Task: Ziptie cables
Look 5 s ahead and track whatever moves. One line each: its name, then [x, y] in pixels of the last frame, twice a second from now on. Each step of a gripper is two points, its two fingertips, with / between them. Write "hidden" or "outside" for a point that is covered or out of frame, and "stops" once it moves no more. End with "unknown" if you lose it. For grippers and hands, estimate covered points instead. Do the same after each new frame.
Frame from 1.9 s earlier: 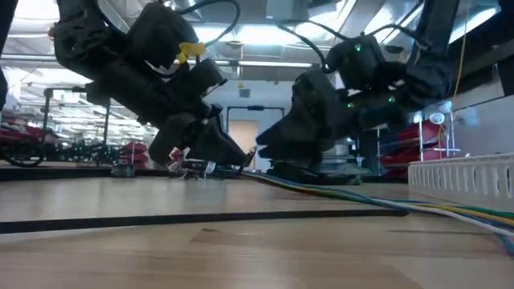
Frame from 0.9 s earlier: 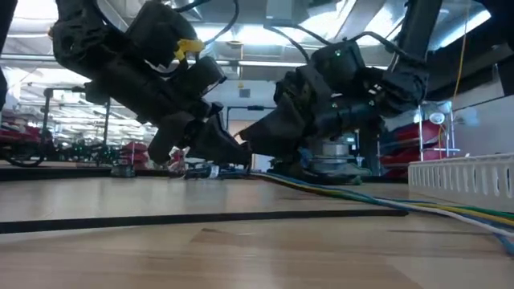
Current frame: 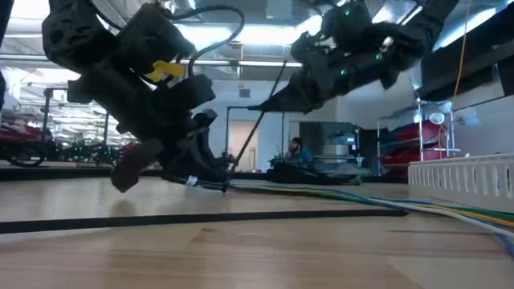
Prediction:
multicolored cable bundle: [369, 201] [369, 201] [353, 201] [335, 205] [321, 205] [318, 204] [318, 204] [318, 204] [318, 204] [320, 204] [324, 205]
black zip tie: [256, 126] [260, 133] [212, 125] [174, 149] [150, 144] [151, 176] [140, 175] [140, 175] [141, 175] [161, 140] [167, 128]
black zip tie: [193, 218] [193, 218] [186, 218] [158, 216] [133, 214] stops
left gripper: [224, 183]/[230, 175] [224, 183]/[231, 176] [196, 153]/[204, 149] [158, 167]/[167, 164] [143, 150]/[152, 148] [172, 136]/[177, 132] [155, 124]/[161, 118] [141, 163]/[152, 148] [139, 180]/[148, 169] [161, 153]/[165, 148] [169, 140]/[173, 134]
right gripper: [251, 110]/[247, 107] [292, 92]/[288, 88] [309, 81]/[307, 73] [305, 97]/[301, 90] [290, 97]/[287, 88] [231, 129]/[227, 118] [201, 175]/[196, 170] [197, 172]/[193, 167] [192, 170]/[188, 165] [173, 158]/[165, 149] [154, 166]/[148, 159]

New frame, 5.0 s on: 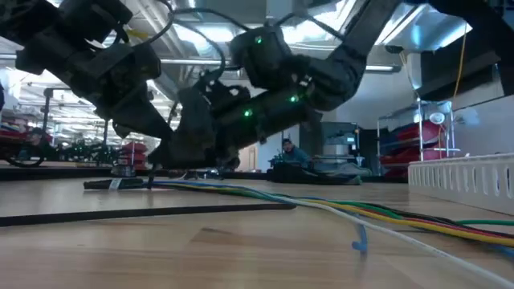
black zip tie: [167, 128] [162, 120] [149, 124] [149, 135] [165, 128] [176, 116] [178, 109] [169, 111] [174, 105] [179, 100] [181, 99]
left gripper: [169, 140]/[173, 134] [164, 116]/[167, 111] [150, 98]/[153, 93] [135, 64]/[139, 59] [127, 74]/[131, 69] [121, 92]/[125, 88] [127, 90]/[131, 85] [110, 57]/[148, 51] stops
right gripper: [154, 166]/[148, 159] [141, 187]/[135, 180] [141, 188]/[136, 180] [136, 189]/[130, 181] [164, 137]/[159, 132] [235, 79]/[229, 74] [271, 52]/[266, 47] [261, 54]/[256, 29] [261, 54]/[257, 30] [261, 54]/[257, 31] [260, 49]/[255, 26]

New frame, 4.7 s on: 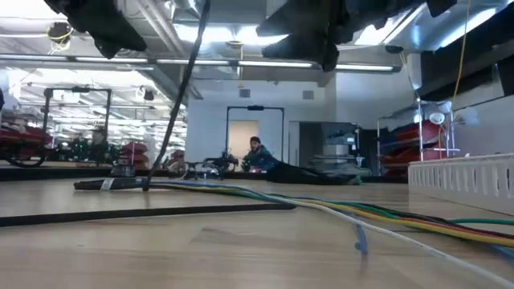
multicolored cable bundle: [321, 205] [321, 205] [321, 205] [321, 205] [321, 205] [321, 205] [321, 205] [321, 205] [333, 203] [347, 206] [347, 205]
black zip tie: [181, 98] [181, 99] [181, 100] [181, 101] [181, 102] [181, 102] [181, 103] [181, 103] [177, 104] stops
left gripper: [109, 58]/[145, 49] [109, 58]/[145, 49] [109, 58]/[145, 49] [107, 59]/[142, 48] [103, 61]/[135, 46] [99, 64]/[128, 44] [101, 73]/[123, 50] [109, 92]/[122, 70] outside outside outside
right gripper: [261, 54]/[257, 31] [259, 45]/[254, 23] [257, 37]/[250, 15] [258, 36]/[253, 13] [266, 46]/[264, 20] [273, 56]/[275, 28] [275, 91]/[275, 68] [267, 164]/[260, 157] [279, 193]/[270, 190] [280, 168]/[274, 162] [272, 114]/[266, 105]

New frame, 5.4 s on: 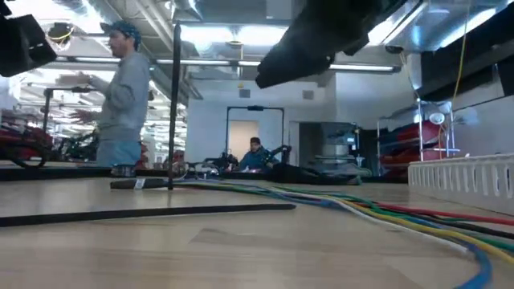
black zip tie: [173, 106] [173, 106] [173, 106] [160, 108] [153, 109] [154, 107] [158, 101] [156, 106] stops
black zip tie: [130, 214] [130, 214] [130, 214] [134, 213] [159, 190] [206, 95] [234, 83] [194, 190] [232, 209] [291, 206] [276, 206]
right gripper: [260, 88]/[257, 72] [219, 101]/[214, 75] [116, 132]/[84, 110] [51, 226]/[33, 215] [105, 199]/[94, 189] [179, 106]/[173, 98] [203, 99]/[195, 90] [201, 190]/[193, 184] [217, 212]/[207, 206] [273, 212]/[265, 208] [237, 214]/[228, 209]

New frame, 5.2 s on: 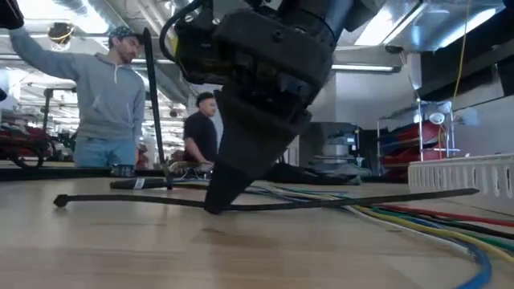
black zip tie: [156, 108] [156, 108] [157, 108] [162, 98] [182, 124] stops
black zip tie: [267, 207] [285, 205] [209, 88] [253, 27] hidden hidden [239, 75] [233, 73] [224, 68] [218, 67] [222, 79]
left gripper: outside outside [38, 60]/[12, 14] [84, 16]/[64, 0] [120, 0]/[112, 0] [142, 15]/[137, 5] [164, 31]/[161, 11] [178, 35]/[176, 12] [188, 32]/[186, 10] [196, 30]/[194, 10] [198, 27]/[197, 17]
right gripper: [215, 214]/[205, 209] [215, 213]/[202, 208] [177, 102]/[165, 93] [254, 31]/[244, 24] outside outside [199, 45]/[196, 37] [200, 46]/[197, 38] [201, 47]/[198, 41] [201, 51]/[198, 45] [201, 55]/[198, 48]

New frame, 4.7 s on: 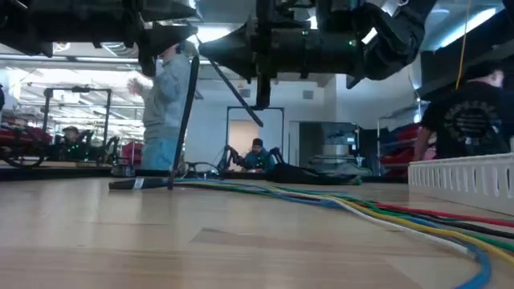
black zip tie: [218, 70] [224, 85] [259, 63] [230, 75] [208, 86] [189, 100] [184, 106] [188, 107] [193, 107] [183, 105] [181, 104]
left gripper: [198, 30]/[197, 12] [198, 25]/[197, 20] [191, 20]/[190, 14] [191, 17]/[190, 11] [191, 13]/[190, 8] [192, 17]/[191, 11] [192, 20]/[192, 14] stops
right gripper: [201, 53]/[198, 47] [201, 56]/[198, 50] [226, 50]/[222, 44] [216, 49]/[216, 38] [255, 76]/[246, 66] [243, 115]/[231, 93] [222, 133]/[209, 104] [211, 139]/[197, 109] [200, 144]/[184, 114] [208, 150]/[185, 123] [207, 149]/[186, 122]

